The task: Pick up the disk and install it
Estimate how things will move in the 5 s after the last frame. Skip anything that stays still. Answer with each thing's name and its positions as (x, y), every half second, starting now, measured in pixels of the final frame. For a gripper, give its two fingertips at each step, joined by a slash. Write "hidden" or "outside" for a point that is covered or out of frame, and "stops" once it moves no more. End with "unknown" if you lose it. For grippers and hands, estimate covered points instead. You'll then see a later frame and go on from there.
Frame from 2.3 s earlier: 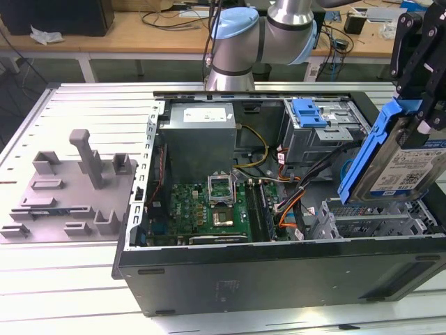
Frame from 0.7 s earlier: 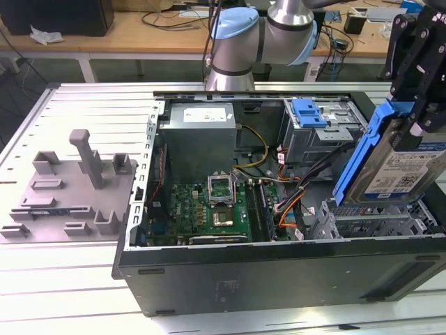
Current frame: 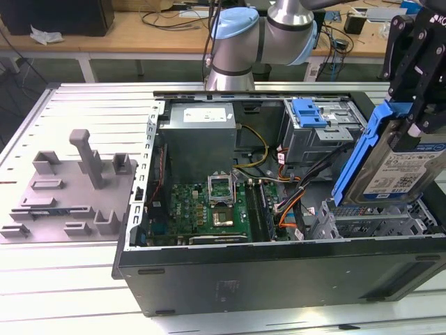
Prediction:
hard disk in blue caddy: (401, 156) (400, 156) (399, 156) (399, 156) (399, 156) (398, 157) (397, 162) (397, 163) stops
gripper: (389, 127)/(400, 145) (388, 128)/(400, 145) (386, 127)/(398, 144) (386, 127)/(398, 144) (386, 127)/(398, 145) (386, 128)/(397, 146) (384, 134)/(396, 152) (384, 135)/(396, 153) stops

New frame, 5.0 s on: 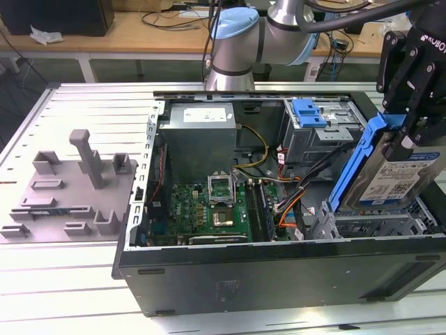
hard disk in blue caddy: (395, 165) (394, 167) (393, 169) (392, 170) (391, 172) (390, 174) (388, 176) (387, 178) (386, 179) (385, 181) (383, 184)
gripper: (383, 138)/(395, 155) (382, 139)/(393, 157) (381, 142)/(392, 160) (380, 143)/(391, 161) (379, 146)/(390, 163) (378, 147)/(389, 165) (377, 150)/(388, 168) (376, 152)/(386, 170) (374, 156)/(384, 174) (373, 158)/(383, 176) (372, 162)/(381, 180)

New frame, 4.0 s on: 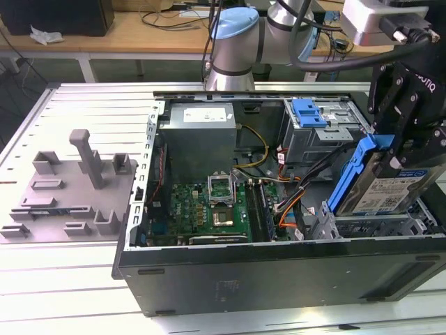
hard disk in blue caddy: (386, 179) (385, 181) (383, 184) (382, 186) (378, 192) (369, 205) (361, 218) (352, 231) stops
gripper: (374, 156)/(384, 174) (373, 158)/(383, 176) (372, 162)/(381, 180) (371, 164)/(380, 182) (370, 166)/(379, 184) (370, 166)/(379, 184) (369, 164)/(381, 186) (369, 164)/(381, 187) (369, 164)/(381, 187) (369, 163)/(381, 186) (365, 159)/(377, 180)

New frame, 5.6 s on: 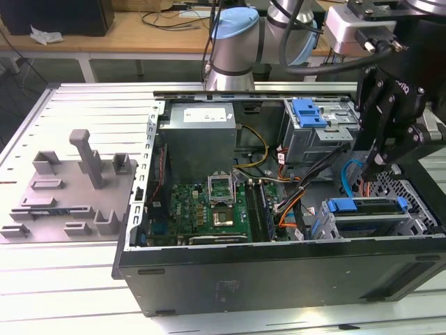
gripper: (361, 150)/(372, 171) (360, 144)/(370, 164) (362, 140)/(372, 159) (368, 139)/(377, 158) (374, 139)/(382, 157) (378, 140)/(384, 155) (383, 144)/(386, 151) (386, 143)/(388, 150) (385, 141)/(386, 148) (381, 137)/(382, 144) (376, 135)/(378, 141)

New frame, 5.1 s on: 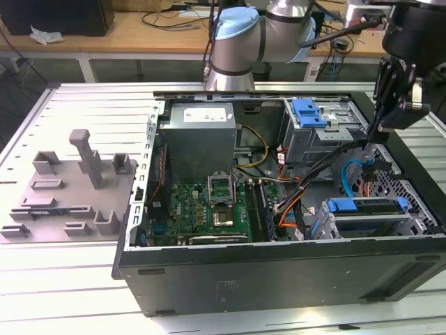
gripper: (376, 136)/(377, 142) (374, 135)/(376, 140) (374, 134)/(376, 138) (376, 131)/(379, 138) (376, 132)/(380, 139) (376, 134)/(380, 139) (378, 132)/(382, 137) (376, 132)/(380, 137) (377, 135)/(382, 140) (380, 138)/(386, 142) (380, 140)/(386, 145)

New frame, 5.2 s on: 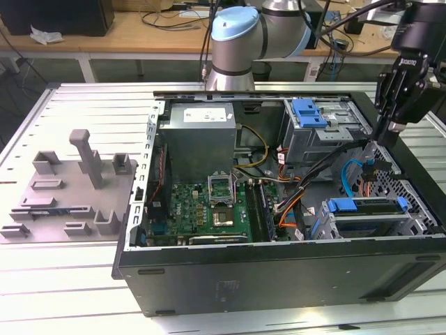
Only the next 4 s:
gripper: (381, 141)/(387, 145) (380, 142)/(385, 146) (379, 142)/(384, 147) (379, 142)/(384, 147) (384, 144)/(390, 149) (386, 148)/(392, 153) (385, 152)/(390, 157) (384, 154)/(389, 160) (384, 157)/(390, 162)

